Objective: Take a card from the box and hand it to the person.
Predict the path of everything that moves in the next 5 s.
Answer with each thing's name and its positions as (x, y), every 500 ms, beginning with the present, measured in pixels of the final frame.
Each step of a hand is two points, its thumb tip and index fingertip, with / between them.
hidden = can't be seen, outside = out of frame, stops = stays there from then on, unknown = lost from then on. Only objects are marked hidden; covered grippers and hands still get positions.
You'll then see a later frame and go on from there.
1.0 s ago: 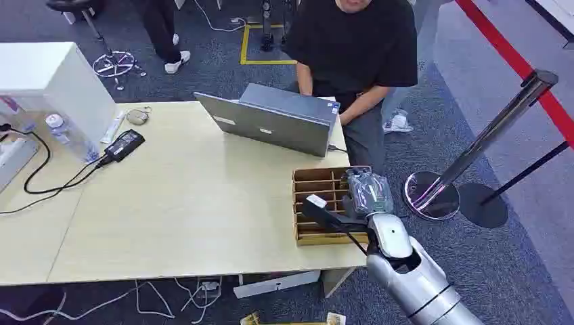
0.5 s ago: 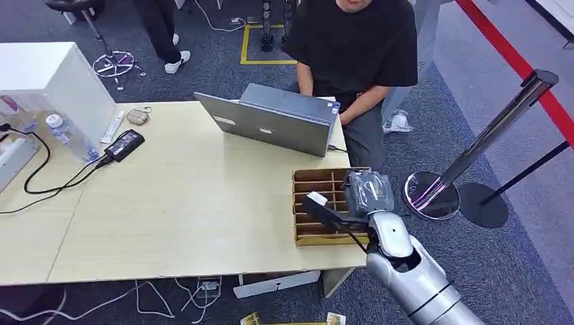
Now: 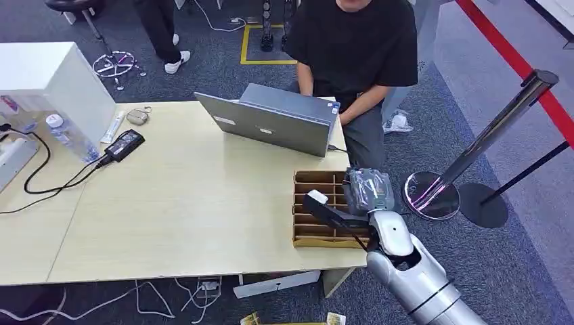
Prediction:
small card: hidden hidden hidden hidden hidden hidden (402, 132) (375, 108) hidden hidden hidden
robot hand: (347, 184)/(352, 180) (346, 178)/(352, 176) (348, 162)/(352, 160) (349, 146)/(353, 144) (385, 117)/(391, 114) (411, 108)/(417, 105) (401, 121)/(406, 112) (404, 133)/(410, 99) (408, 135)/(413, 94) (369, 162)/(391, 119) (312, 204)/(358, 156)
human hand on the left: outside outside outside outside outside outside (325, 96)/(323, 102) (311, 91)/(307, 98) (311, 94)/(306, 102) stops
human hand on the right: outside outside outside outside (344, 93)/(336, 104) (400, 133)/(407, 146) (395, 137)/(398, 151) (375, 109)/(371, 116) (347, 102)/(341, 108) outside outside

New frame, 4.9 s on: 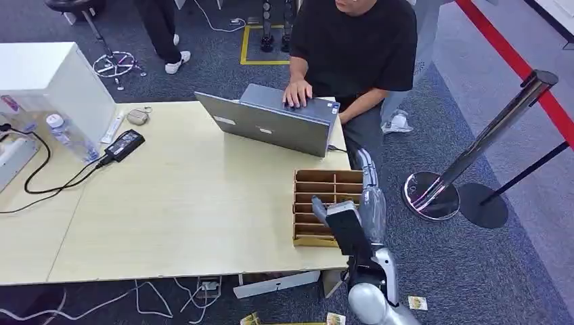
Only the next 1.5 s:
robot hand: (315, 198)/(361, 151) (304, 222)/(350, 174) (300, 233)/(344, 184) (298, 235)/(340, 186)

